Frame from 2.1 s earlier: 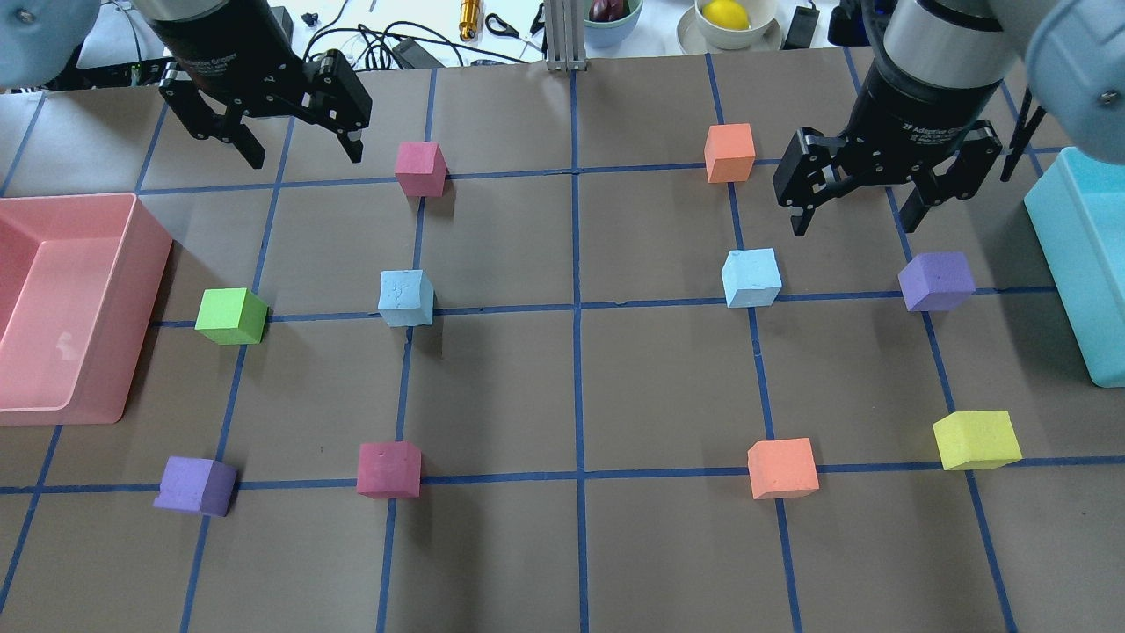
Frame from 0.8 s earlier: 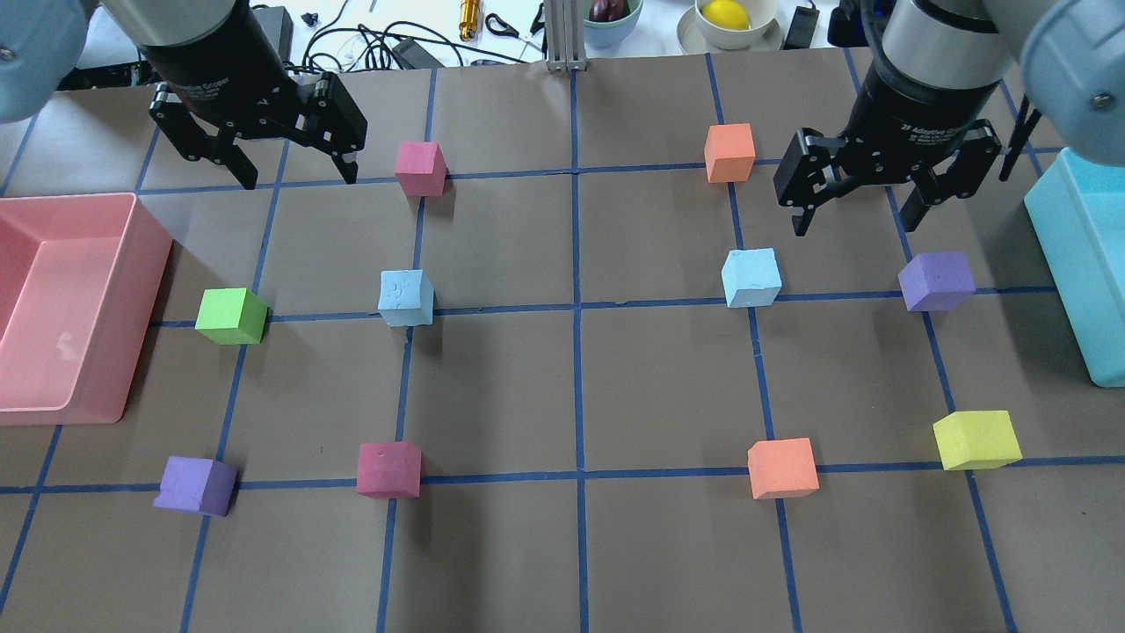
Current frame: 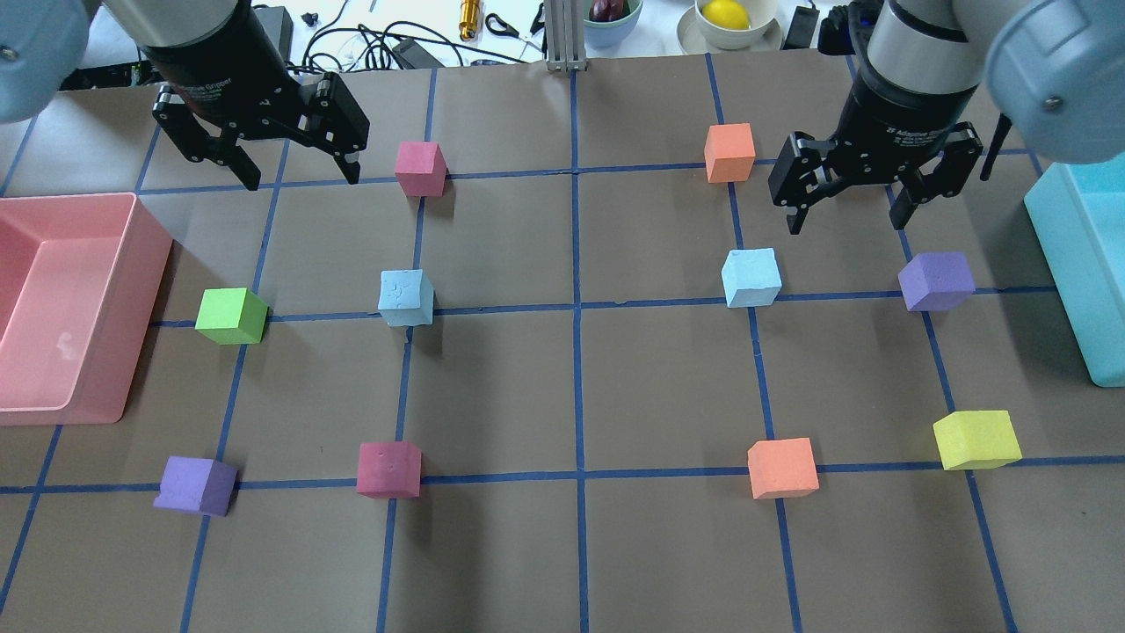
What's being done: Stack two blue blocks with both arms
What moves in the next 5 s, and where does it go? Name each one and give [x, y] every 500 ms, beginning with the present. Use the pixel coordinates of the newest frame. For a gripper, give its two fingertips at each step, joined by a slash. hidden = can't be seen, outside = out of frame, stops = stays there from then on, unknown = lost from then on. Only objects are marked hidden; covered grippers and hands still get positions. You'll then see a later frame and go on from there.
light blue block: [751, 278] [751, 278] [751, 278] [751, 278] [750, 277] [731, 267] [675, 247] [592, 250] [584, 258] [574, 266] [573, 269]
robot's right gripper: [785, 220]/[874, 216] [752, 222]/[825, 219] [734, 253]/[798, 248] [729, 276]/[791, 271] [727, 284]/[778, 281] [716, 272]/[753, 273] [635, 246]/[673, 248] [577, 255]/[614, 256] [568, 264]/[605, 265] [557, 272]/[594, 274] [545, 253]/[606, 256]

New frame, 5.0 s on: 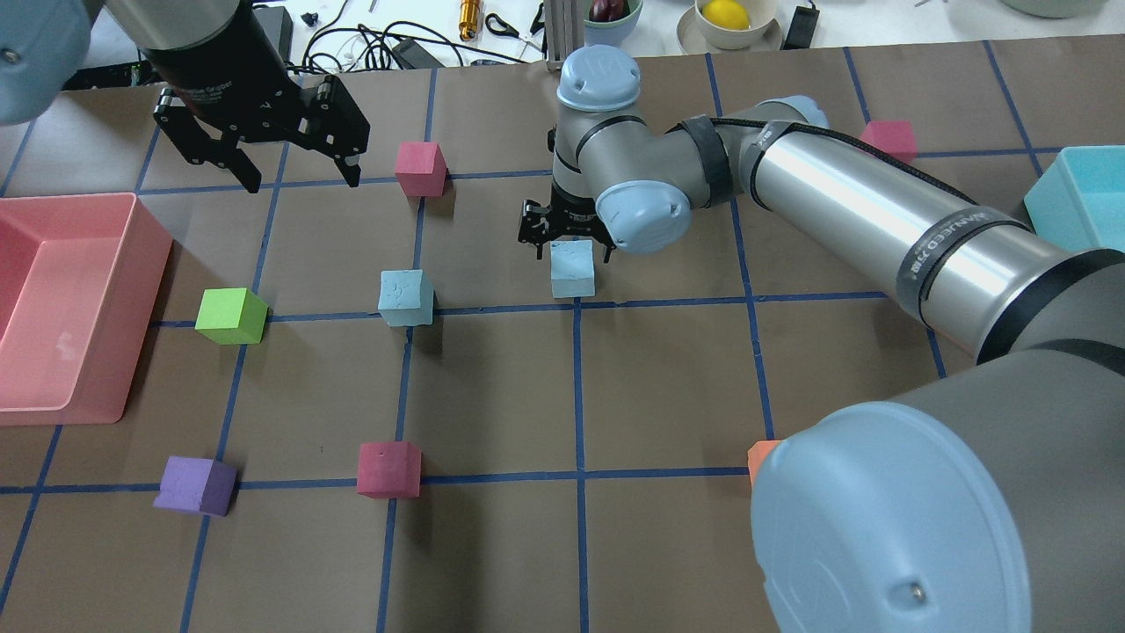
light blue block: [406, 297] [406, 297] [406, 297] [406, 297] [407, 296] [410, 293] [435, 241] [526, 211] [564, 233] [573, 247] [569, 250]
robot's left gripper: [262, 187]/[353, 180] [281, 206]/[366, 201] [333, 221]/[403, 217] [363, 269]/[425, 267] [374, 297]/[434, 294] [391, 299]/[425, 297] [412, 242]/[444, 240] [509, 214]/[542, 211] [546, 236]/[579, 234] [556, 249]/[589, 249] [554, 254]/[587, 254]
robot's right gripper: [545, 255]/[605, 259] [582, 190]/[647, 196] [669, 169]/[741, 172] [747, 191]/[829, 189] [769, 212]/[860, 207] [772, 215]/[863, 211] [775, 213]/[866, 209] [777, 212]/[869, 208] [783, 212]/[875, 206] stops

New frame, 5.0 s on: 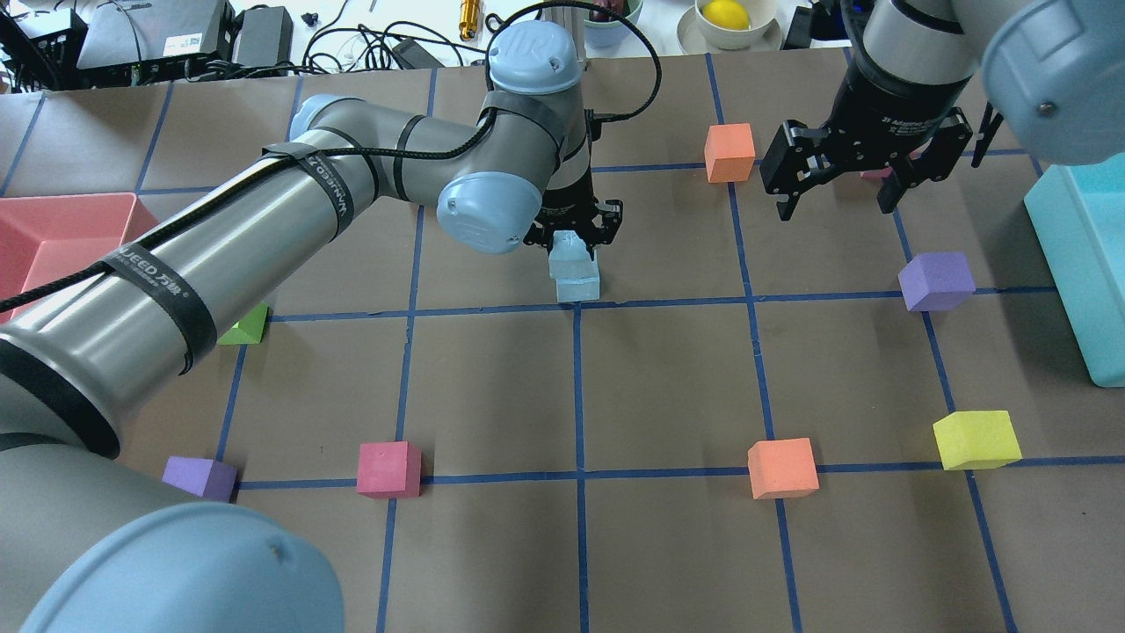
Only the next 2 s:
robot's left gripper: [554, 254]/[587, 253] [552, 255]/[590, 254] [509, 203]/[577, 198] [383, 150]/[457, 148] [271, 157]/[356, 161]

